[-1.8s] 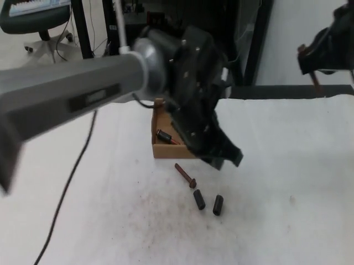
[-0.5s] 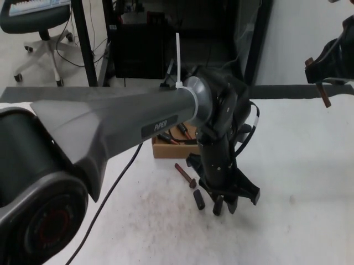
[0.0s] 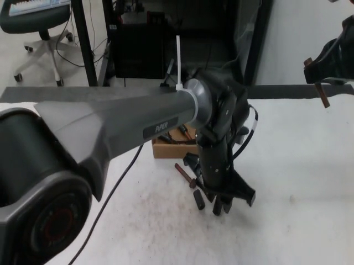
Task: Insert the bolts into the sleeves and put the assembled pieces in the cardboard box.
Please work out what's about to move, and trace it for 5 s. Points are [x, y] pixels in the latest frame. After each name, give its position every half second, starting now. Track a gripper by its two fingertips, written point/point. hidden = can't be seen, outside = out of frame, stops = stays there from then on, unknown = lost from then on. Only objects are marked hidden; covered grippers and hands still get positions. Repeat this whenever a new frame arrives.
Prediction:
rusty bolt: [316, 82] [316, 82] [313, 59] [297, 20] [267, 23] [230, 56] [193, 89] [182, 87] [185, 73] [184, 77] [182, 82]
black sleeve: [218, 205] [218, 205] [226, 173] [209, 122] [195, 106] [189, 116] [183, 127] [179, 124] [178, 115] stops
left gripper: [227, 213]/[211, 202] [223, 218]/[210, 209] [230, 184]/[220, 176] [213, 129]/[207, 119] [200, 111]/[195, 98] [194, 122]/[188, 107] [188, 132]/[180, 116] [185, 130]/[176, 114] [184, 121]/[174, 107] stops
right gripper: [306, 76]/[313, 68] [306, 76]/[312, 68] [305, 50]/[310, 43] outside outside outside [172, 98]/[180, 84] [175, 83]/[184, 70] [179, 68]/[188, 56] [177, 71]/[187, 60] [175, 76]/[184, 65]

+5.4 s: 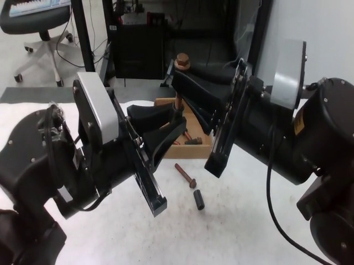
rusty bolt: [180, 86] [177, 109] [181, 101] [185, 93] [190, 101] [191, 117] [185, 119] [182, 134] [184, 141] stops
black sleeve: [176, 116] [174, 112] [180, 101] [186, 90] [191, 97] [192, 115] [186, 117] [184, 132] [186, 141] [186, 141] hidden
left gripper: [184, 121]/[173, 108] [178, 118]/[169, 97] [184, 107]/[175, 92] [190, 95]/[181, 87] [195, 102]/[186, 98] [194, 121]/[186, 117] [189, 116]/[180, 113] [187, 117]/[179, 111] [187, 130]/[185, 120] [192, 158]/[193, 147] [187, 180]/[191, 168]
right gripper: [174, 79]/[183, 68] [168, 100]/[180, 75] [199, 125]/[207, 106] [229, 150]/[234, 138] [251, 161]/[254, 152] [257, 160]/[260, 151] [258, 169]/[261, 160] [257, 171]/[260, 162] [253, 174]/[254, 164] [249, 176]/[250, 165] [248, 177]/[249, 166]

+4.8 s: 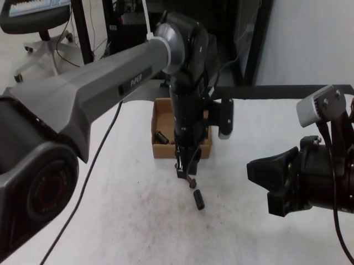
left gripper: [190, 174]/[193, 163] [183, 183]/[189, 170] [183, 176]/[188, 163] [182, 184]/[187, 171] [188, 183]/[192, 170] [190, 184]/[194, 172] [191, 184]/[194, 172] [192, 174]/[194, 161] [194, 171]/[195, 158] [191, 181]/[193, 168] [192, 186]/[194, 176]
right gripper: [248, 176]/[249, 166] [249, 179]/[250, 168] [250, 185]/[251, 174] [250, 185]/[251, 174] [250, 185]/[251, 174] [250, 186]/[251, 175] [251, 189]/[251, 178] [251, 193]/[251, 182] [252, 196]/[252, 185] stops

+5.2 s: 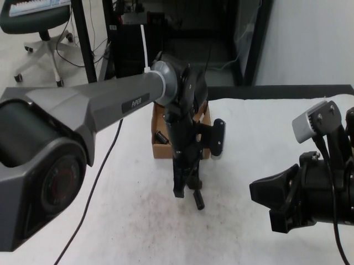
rusty bolt: [190, 178] [184, 160] [143, 184] [124, 181] [117, 160] [114, 159] [113, 164] [113, 164] [113, 163] [108, 136] [101, 42]
black sleeve: [199, 199] [199, 199] [199, 199] [199, 199] [199, 199] [199, 199] [199, 199] [199, 199] [199, 199] [191, 173] [166, 82]
left gripper: [194, 188]/[195, 179] [190, 162]/[187, 156] [149, 177]/[144, 171] [129, 171]/[123, 165] [122, 151]/[117, 145] [119, 152]/[114, 146] [118, 157]/[114, 151] [118, 157]/[114, 151] [118, 157]/[114, 151] [113, 129]/[108, 123] [103, 32]/[96, 26]
right gripper: [252, 196]/[252, 185] [252, 196]/[252, 185] [245, 187]/[245, 178] [227, 188]/[230, 179] [201, 194]/[209, 186] [194, 198]/[206, 190] [196, 199]/[208, 192] [196, 205]/[208, 198] [197, 210]/[206, 204] [189, 182]/[196, 175] [162, 89]/[165, 78]

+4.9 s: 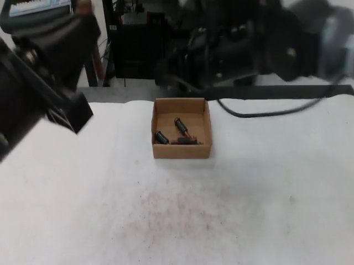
rusty bolt: [92, 38] [138, 61] [176, 83] [179, 99] [179, 100] [181, 106] [183, 113] [182, 97] [181, 92] [181, 92] [184, 95]
black sleeve: [161, 74] [183, 115] [199, 149] [194, 155] [185, 171] [185, 170] [184, 169] [187, 155] [187, 143] [187, 138] [183, 144]
left gripper: [94, 27]/[87, 22] [140, 49]/[134, 42] [177, 71]/[173, 61] [180, 87]/[177, 76] [181, 89]/[178, 78] [184, 97]/[181, 85] [188, 105]/[184, 92] [186, 92]/[181, 74] [185, 88]/[180, 69] [185, 88]/[180, 69] [189, 90]/[183, 72]
right gripper: [158, 80]/[161, 69] [179, 127]/[183, 113] [194, 165]/[200, 148] [189, 170]/[195, 154] [181, 187]/[186, 169] [180, 186]/[186, 169] [180, 185]/[185, 168] [183, 170]/[190, 151] [182, 158]/[191, 139] [182, 154]/[191, 135] [178, 160]/[187, 140]

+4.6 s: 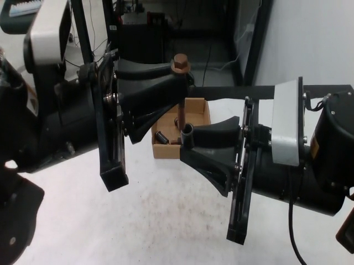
rusty bolt: [181, 92] [185, 96] [186, 97] [186, 99] [187, 104] [187, 113] [187, 136] [190, 123] [193, 100] [193, 100] [192, 105]
black sleeve: [188, 137] [182, 145] [181, 146] [185, 142] [185, 136] [186, 130] [186, 134] [188, 118] [192, 96] [192, 96] [191, 101]
left gripper: [185, 88]/[180, 69] [190, 91]/[184, 73] [191, 92]/[185, 74] [191, 95]/[186, 77] [191, 99]/[186, 81] [193, 109]/[184, 84] [194, 102]/[180, 69] [163, 110]/[153, 86] [123, 122]/[119, 111] [111, 128]/[109, 119] [107, 131]/[104, 122]
right gripper: [182, 154]/[191, 134] [176, 161]/[186, 142] [176, 162]/[185, 142] [179, 157]/[189, 138] [179, 152]/[190, 132] [180, 145]/[190, 125] [180, 148]/[190, 129] [182, 129]/[191, 114] [186, 103]/[193, 94] [187, 102]/[194, 95] [187, 107]/[194, 101]

